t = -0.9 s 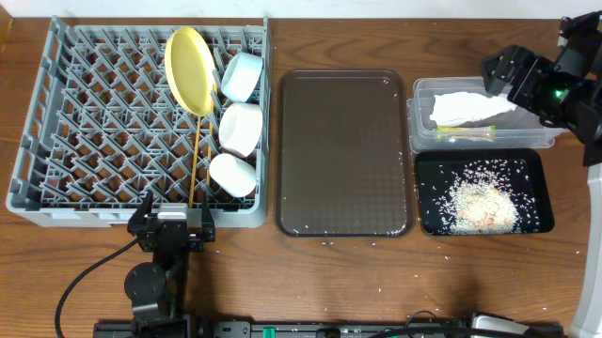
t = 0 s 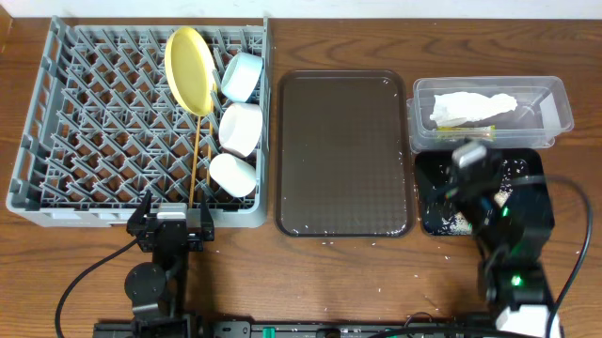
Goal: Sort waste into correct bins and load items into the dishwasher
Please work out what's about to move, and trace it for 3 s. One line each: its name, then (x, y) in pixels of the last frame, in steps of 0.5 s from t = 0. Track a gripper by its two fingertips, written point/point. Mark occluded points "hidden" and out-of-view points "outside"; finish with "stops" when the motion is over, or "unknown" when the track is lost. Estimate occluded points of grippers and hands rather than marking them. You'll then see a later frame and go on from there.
robot's right gripper: (416, 163)/(464, 139) (408, 201)/(455, 181) (410, 205)/(457, 186) (413, 206)/(462, 186) stops

